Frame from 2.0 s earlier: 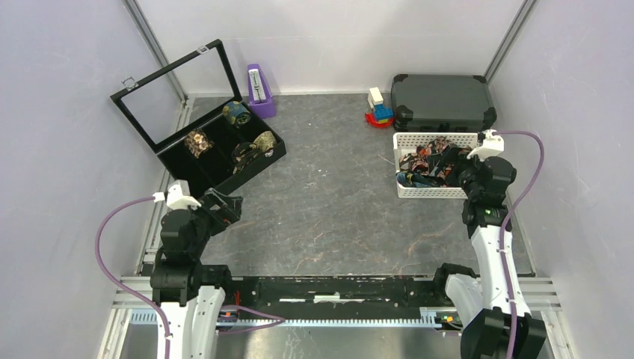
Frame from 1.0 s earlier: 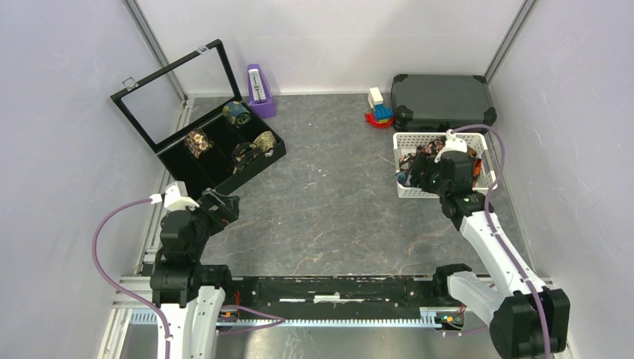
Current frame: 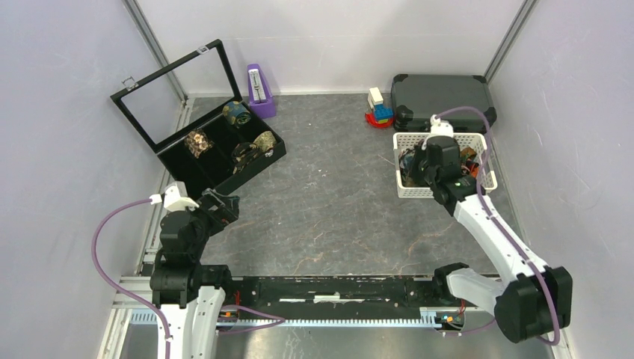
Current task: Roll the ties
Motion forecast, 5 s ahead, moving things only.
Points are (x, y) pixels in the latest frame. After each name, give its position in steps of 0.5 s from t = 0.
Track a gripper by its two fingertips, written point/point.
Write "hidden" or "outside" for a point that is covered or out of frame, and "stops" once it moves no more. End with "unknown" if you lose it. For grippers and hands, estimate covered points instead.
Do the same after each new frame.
blue floral tie: (413, 167) (432, 151) (418, 130) (353, 138) (297, 168) (293, 229) (337, 247) (335, 243) (328, 237) stops
robot's left gripper: (215, 209)/(236, 197) (215, 209)/(236, 197) (210, 207)/(232, 194) (215, 199)/(238, 191) (224, 194)/(247, 191) (207, 193)/(234, 189) (231, 204)/(249, 201) (245, 213)/(258, 208) (273, 225)/(292, 225) (290, 250)/(310, 254) (301, 260)/(321, 264)
robot's right gripper: (410, 164)/(410, 164) (429, 135)/(429, 135) (441, 85)/(441, 85) (352, 112)/(352, 112) (278, 145)/(278, 145) (316, 204)/(316, 204) (336, 218)/(336, 218) (328, 211)/(328, 210) (315, 189)/(327, 180) (345, 223)/(360, 211) (341, 235)/(351, 225)

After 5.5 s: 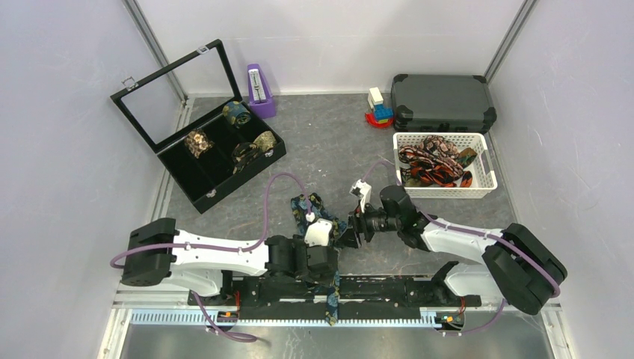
blue floral tie: (323, 238) (321, 237) (320, 236) (318, 235) (317, 232) (337, 219) (344, 207) (350, 203) (345, 202) (354, 213) (361, 213)
robot's left gripper: (306, 266)/(331, 275) (301, 271)/(324, 280) (304, 269)/(316, 274) (307, 266)/(311, 268) (305, 263)/(305, 263) (274, 250)/(274, 250) (256, 234)/(256, 234) (253, 200)/(253, 200) (243, 196)/(243, 196) (258, 198)/(268, 204) (264, 189)/(281, 200)
robot's right gripper: (336, 243)/(342, 233) (335, 251)/(344, 240) (333, 252)/(337, 246) (326, 256)/(330, 252) (324, 244)/(324, 244) (374, 228)/(374, 228) (392, 226)/(392, 226) (408, 208)/(408, 208) (409, 209)/(409, 209) (401, 225)/(401, 225) (394, 210)/(410, 204)

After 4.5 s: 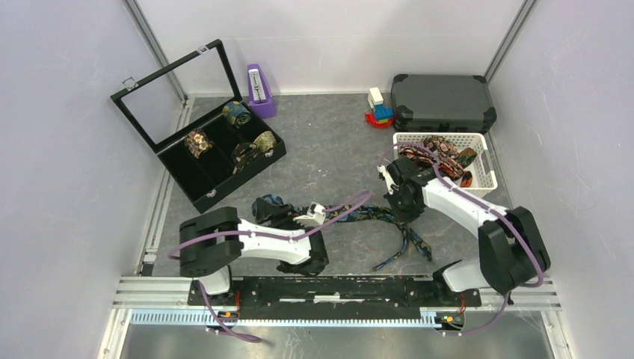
robot's left gripper: (258, 197)/(269, 204) (264, 190)/(281, 201) (279, 196)/(306, 212) (296, 222)/(320, 231) (300, 214)/(321, 218) (293, 210)/(314, 213) (291, 205)/(313, 208) (292, 207)/(314, 210) (298, 204)/(319, 209) (305, 226)/(324, 236) (300, 208)/(320, 216)
robot's right gripper: (401, 225)/(401, 225) (393, 208)/(410, 202) (371, 207)/(388, 203) (362, 252)/(375, 248) (388, 240)/(404, 240) (400, 211)/(417, 211) (406, 194)/(423, 194) (393, 200)/(402, 200) (394, 205)/(402, 205) (409, 217)/(418, 217) (400, 214)/(409, 214)

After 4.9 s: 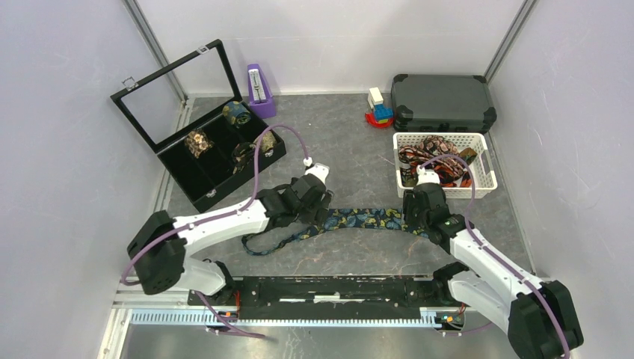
blue floral tie: (359, 218) (359, 218) (362, 224) (364, 227) (366, 231) (367, 231) (367, 231) (367, 231) (367, 231) (368, 230) (374, 228)
robot's left gripper: (303, 206)/(323, 214) (300, 210)/(318, 217) (308, 226)/(322, 231) (305, 232)/(323, 240) (293, 250)/(309, 262) (300, 260)/(303, 262) (298, 248)/(298, 248) (286, 242)/(290, 243) (271, 226)/(294, 231) (284, 250)/(297, 252) (297, 260)/(309, 262)
robot's right gripper: (402, 213)/(411, 213) (399, 217)/(409, 217) (405, 215)/(416, 216) (409, 213)/(420, 213) (398, 208)/(408, 208) (398, 210)/(408, 210) (400, 210)/(411, 210) (400, 210)/(410, 210) (373, 221)/(381, 217) (349, 232)/(355, 227) (355, 231)/(362, 227)

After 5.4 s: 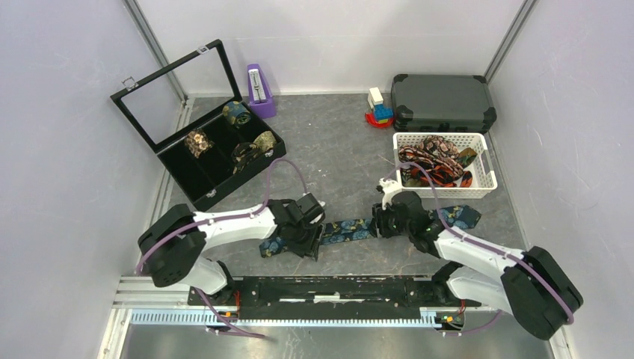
blue floral tie: (379, 226) (393, 228) (401, 229) (401, 229) (398, 230) (391, 231) (387, 231) stops
robot's left gripper: (305, 256)/(316, 259) (301, 239)/(322, 244) (265, 245)/(284, 239) (272, 245)/(287, 238) (278, 244)/(281, 243) (266, 243)/(267, 243) (249, 241)/(263, 234) (299, 215)/(309, 214) (345, 212)/(353, 214) (344, 229)/(351, 230) (345, 233)/(350, 235)
robot's right gripper: (369, 227)/(375, 225) (385, 228)/(392, 227) (382, 223)/(389, 222) (380, 220)/(387, 219) (380, 220)/(387, 219) (379, 222)/(386, 220) (395, 222)/(405, 221) (435, 238)/(445, 242) (445, 248)/(452, 253) (449, 243)/(456, 248) (452, 239)/(459, 244)

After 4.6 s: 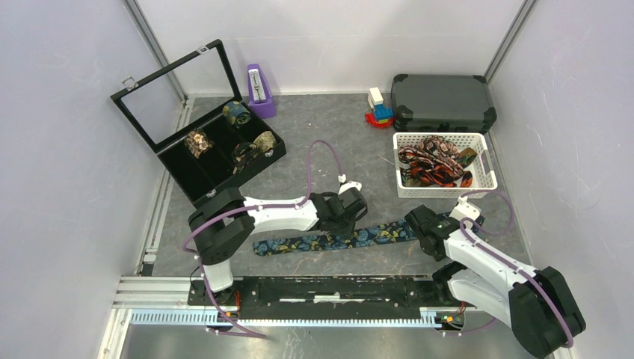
robot's left gripper: (345, 232)/(351, 233) (345, 233)/(350, 235) (345, 234)/(349, 235) (346, 235)/(349, 236) (347, 237)/(350, 238) (348, 239)/(350, 239) (349, 239)/(351, 240) (351, 239)/(353, 240) (350, 240)/(352, 241) (339, 236)/(350, 240) (335, 266)/(341, 269)
robot's right gripper: (449, 241)/(456, 246) (454, 239)/(461, 244) (457, 226)/(469, 237) (465, 220)/(476, 234) (467, 219)/(471, 225) (467, 221)/(471, 226) (469, 219)/(471, 222) (466, 216)/(469, 218) (461, 209)/(471, 220) (451, 182)/(474, 199) (397, 196)/(413, 197)

